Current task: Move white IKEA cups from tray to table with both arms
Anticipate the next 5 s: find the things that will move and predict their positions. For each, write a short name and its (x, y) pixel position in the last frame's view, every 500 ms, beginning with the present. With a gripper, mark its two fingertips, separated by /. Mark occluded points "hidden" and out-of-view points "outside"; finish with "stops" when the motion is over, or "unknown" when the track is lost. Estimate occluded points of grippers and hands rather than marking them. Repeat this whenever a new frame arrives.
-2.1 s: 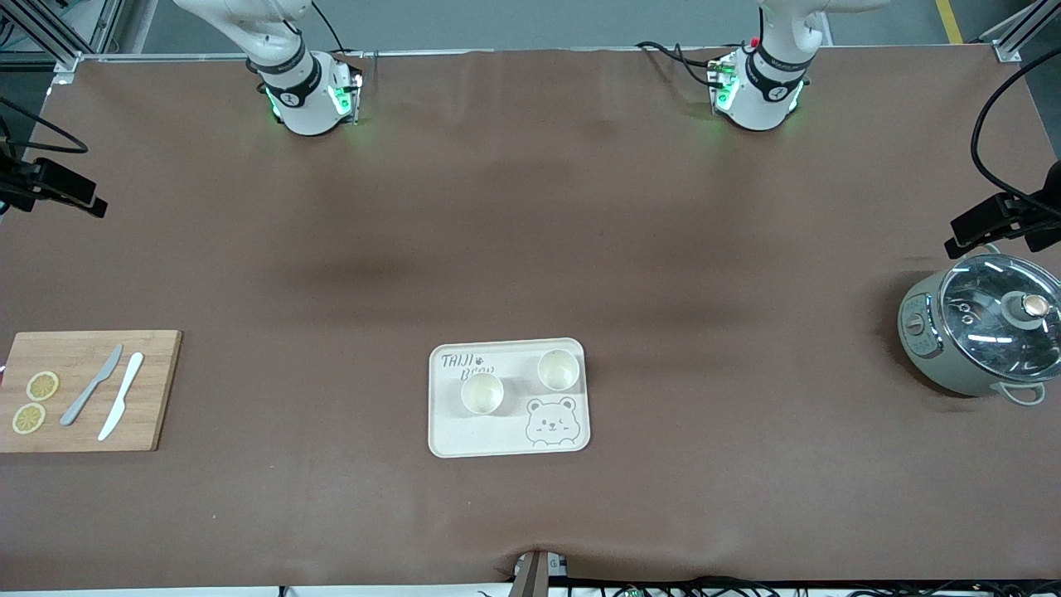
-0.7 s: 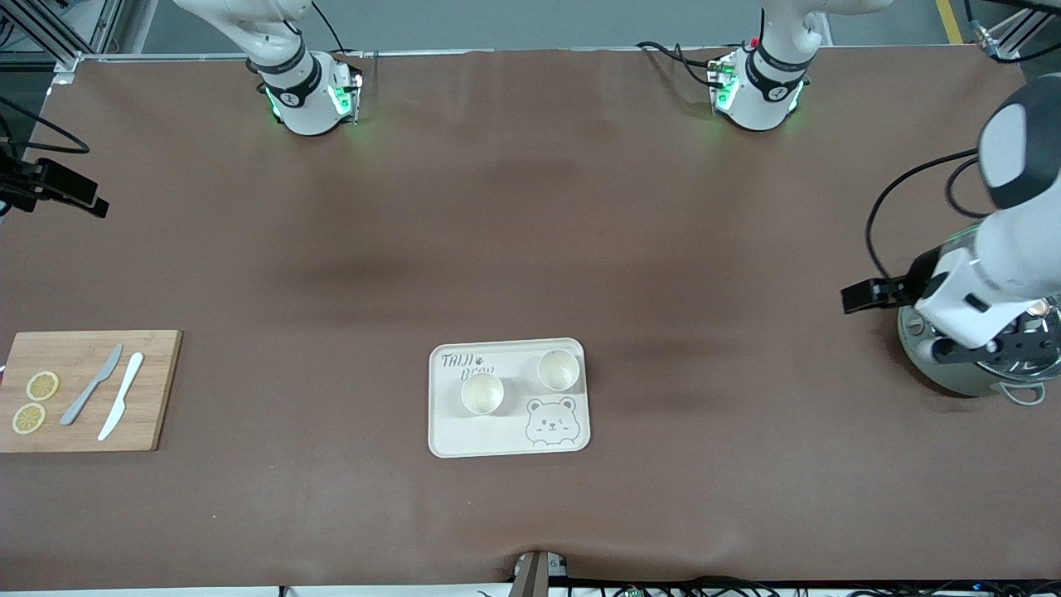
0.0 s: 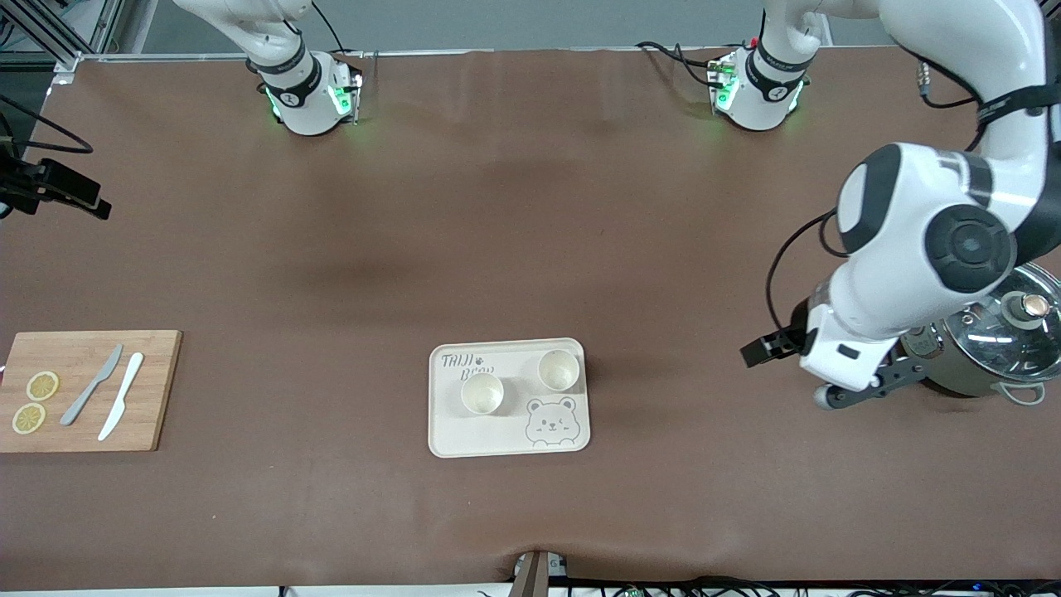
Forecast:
white cup: (559, 370) (559, 370) (559, 370) (559, 370) (559, 370) (559, 370) (559, 370) (563, 377) (594, 387) (631, 398) (674, 407)
robot's left gripper: (750, 360)/(804, 341) (669, 382)/(715, 357) (619, 387)/(662, 362) (582, 381)/(624, 357) (557, 371)/(596, 348) (557, 370)/(589, 351) (570, 364)/(573, 362) (575, 370)/(576, 370) (595, 380)/(596, 379) (639, 392)/(640, 391) (687, 401)/(688, 401)
robot's right gripper: (40, 209)/(107, 213) (117, 247)/(177, 247) (218, 305)/(275, 307) (341, 353)/(392, 360) (378, 387)/(426, 393) (402, 397)/(449, 401) (422, 398)/(467, 400) (436, 395)/(481, 396) (442, 397)/(486, 397) (447, 396)/(491, 395) (461, 398)/(481, 398)

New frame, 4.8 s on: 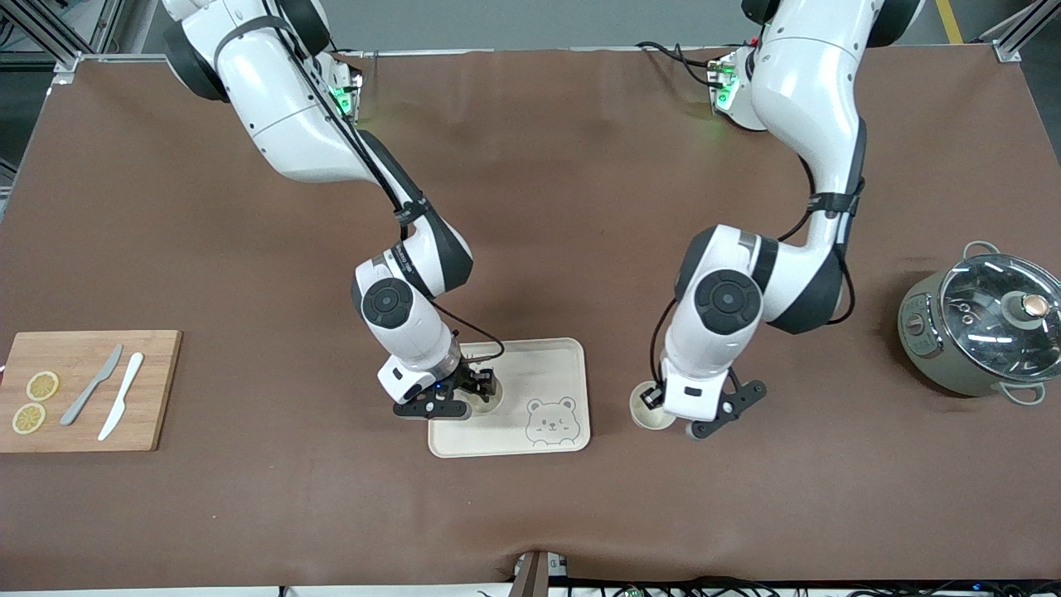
white cup: (482, 393) (482, 393) (480, 393) (447, 391) (334, 393) (296, 402) (258, 412) (250, 417) stops
white cup: (652, 405) (703, 411) (758, 417) (792, 420) stops
robot's left gripper: (668, 398)/(669, 397) (716, 404)/(717, 403) (774, 411)/(775, 410) (813, 417)/(814, 416) (809, 419)/(810, 418) (806, 419)/(817, 414) (804, 431)/(842, 414) (827, 417)/(875, 402) (856, 360)/(911, 352) (892, 303)/(954, 297) (914, 245)/(980, 241)
robot's right gripper: (453, 397)/(487, 397) (467, 398)/(474, 398) (469, 399)/(471, 399) (444, 394)/(446, 394) (299, 400)/(302, 400) (211, 408)/(213, 407) (220, 421)/(222, 421) (243, 431)/(244, 430) (241, 433)/(247, 431) (215, 433)/(252, 418) (179, 418)/(225, 399)

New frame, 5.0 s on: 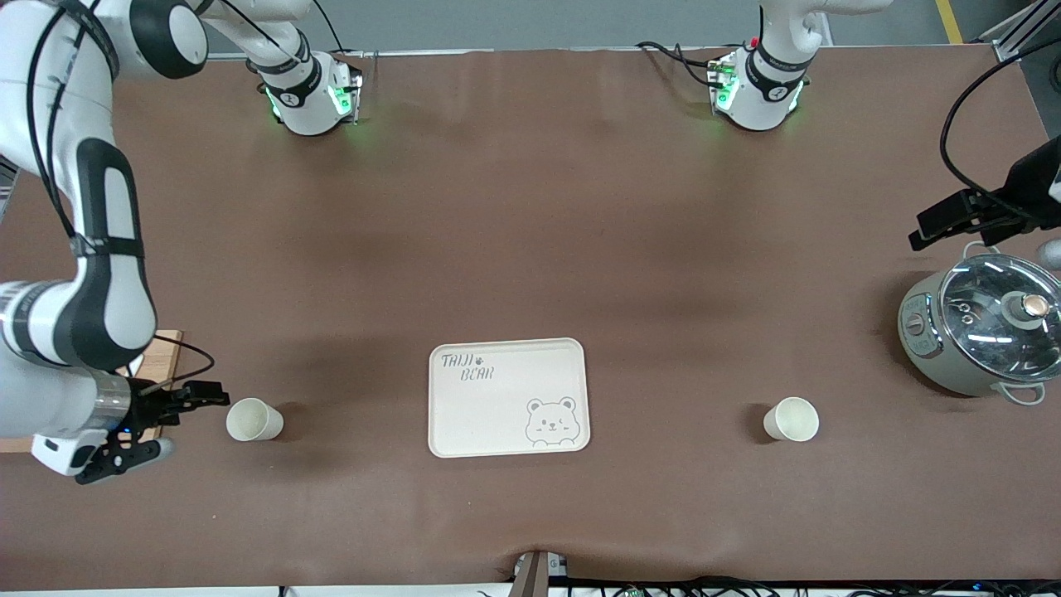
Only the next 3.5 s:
robot's left gripper: (914, 246)/(980, 241) (932, 236)/(1003, 231) (943, 243)/(1016, 238) stops
robot's right gripper: (179, 418)/(226, 399) (98, 302)/(158, 287) (92, 237)/(154, 231) (81, 227)/(145, 227) (72, 227)/(138, 227) stops

